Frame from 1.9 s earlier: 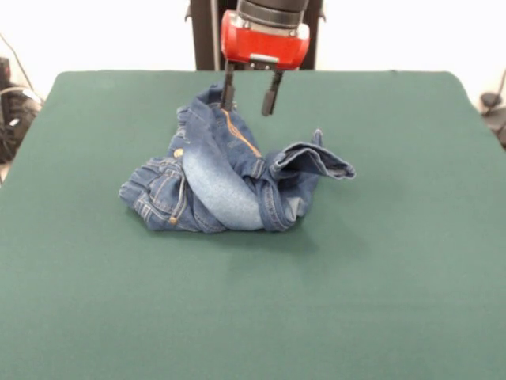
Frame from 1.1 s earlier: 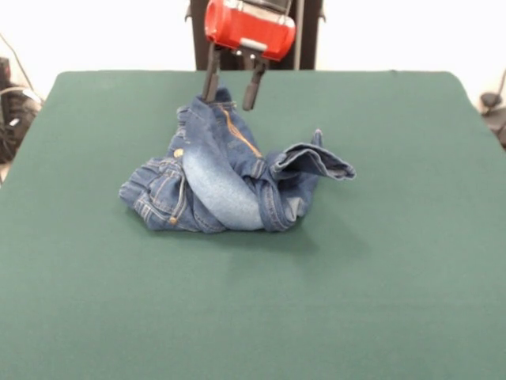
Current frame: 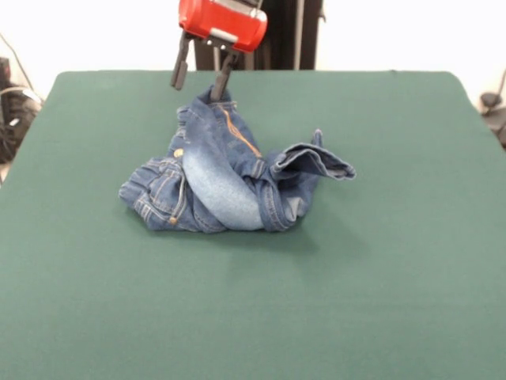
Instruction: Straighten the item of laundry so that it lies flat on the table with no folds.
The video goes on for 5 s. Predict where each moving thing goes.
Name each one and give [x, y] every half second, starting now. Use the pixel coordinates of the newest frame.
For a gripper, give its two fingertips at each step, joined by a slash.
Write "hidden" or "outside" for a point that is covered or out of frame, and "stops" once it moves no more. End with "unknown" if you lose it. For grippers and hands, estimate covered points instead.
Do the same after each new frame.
red robot gripper: [176, 88]/[215, 100] [176, 88]/[215, 101] [171, 88]/[210, 101] [173, 92]/[212, 104] [176, 95]/[216, 106] [176, 95]/[216, 105] [175, 90]/[215, 102] [161, 68]/[206, 82] [161, 53]/[210, 67] [184, 62]/[232, 73] [193, 64]/[240, 73]

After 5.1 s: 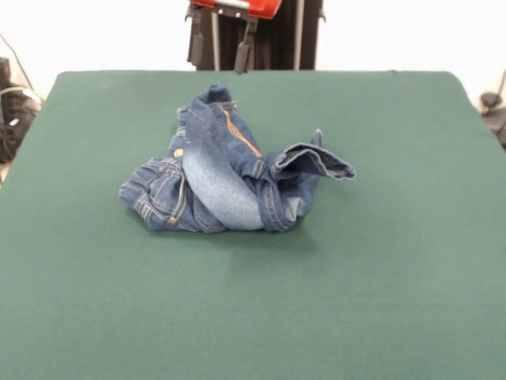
blue denim jeans: [226, 174] [226, 174] [226, 174] [226, 174] [226, 174] [226, 174] [226, 173] [225, 166] [225, 155] [227, 140] [233, 123]
red robot gripper: [194, 64]/[240, 73] [191, 77]/[237, 85] [186, 89]/[229, 95] [179, 96]/[221, 103] [184, 112]/[219, 116] [195, 114]/[210, 116] [195, 106]/[210, 110] [208, 83]/[223, 88] [218, 59]/[233, 62] [213, 43]/[230, 46] outside

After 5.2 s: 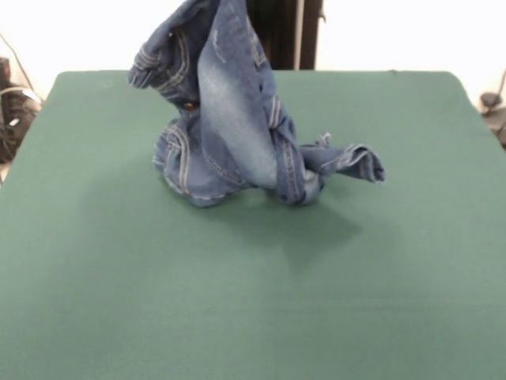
blue denim jeans: [236, 116] [246, 105] [244, 106] [251, 111] [254, 114] [257, 120] [259, 141] [266, 167] [264, 188] [266, 223] [267, 263]
red robot gripper: outside outside outside outside outside outside outside [260, 49]/[280, 49] [258, 92]/[281, 92] [256, 147]/[279, 144] [236, 208]/[259, 199]

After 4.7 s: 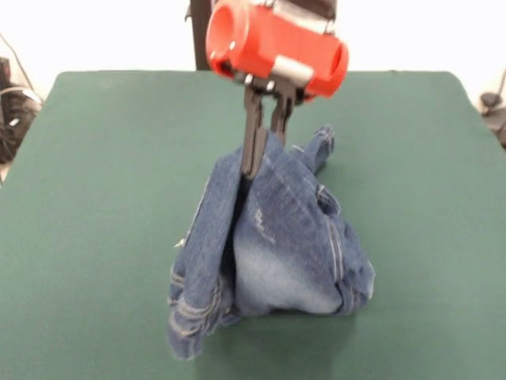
blue denim jeans: [264, 242] [269, 277] [257, 278] [227, 260] [218, 246] [230, 250] [232, 246] [227, 244] [224, 249] [224, 252] [224, 255]
red robot gripper: [248, 177]/[271, 171] [229, 229]/[251, 218] [199, 243]/[217, 232] [136, 237]/[152, 226] [125, 229]/[140, 218] [158, 212]/[174, 206] [168, 199]/[182, 192] [155, 208]/[163, 194] [138, 218]/[145, 202] [138, 220]/[144, 204] [134, 206]/[152, 192]

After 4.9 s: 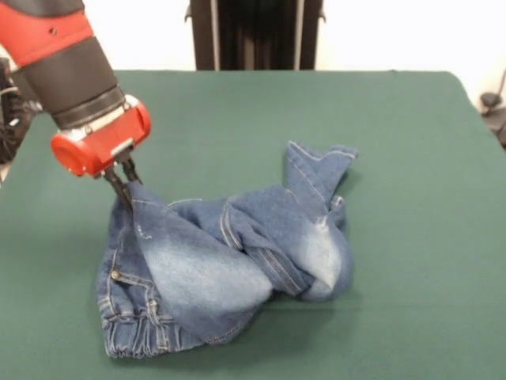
blue denim jeans: [224, 255] [226, 257] [223, 268] [230, 272] stops
red robot gripper: [130, 209]/[143, 198] [149, 193]/[188, 171] [147, 175]/[195, 155] [222, 71]/[283, 70] outside outside outside outside outside [245, 9]/[316, 19] [240, 41]/[311, 50]

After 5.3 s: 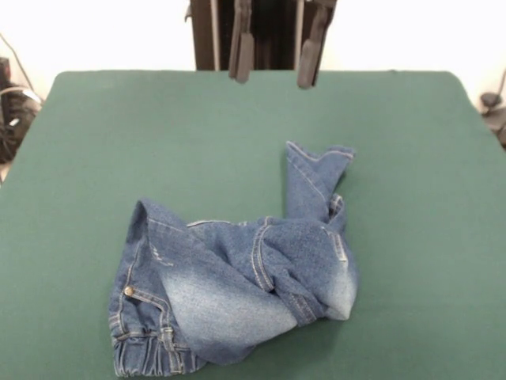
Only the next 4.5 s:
blue denim jeans: [233, 274] [233, 274] [233, 274] [233, 274] [233, 274] [233, 274] [233, 275] [232, 280] [229, 290] [229, 295]
red robot gripper: [239, 81]/[306, 87] [249, 121]/[309, 123] [255, 150]/[311, 150] [260, 183]/[315, 181] [265, 211]/[318, 208] [266, 230]/[318, 224] [265, 234]/[303, 228] [270, 243]/[288, 237] [254, 262]/[272, 256] [255, 271]/[271, 263]

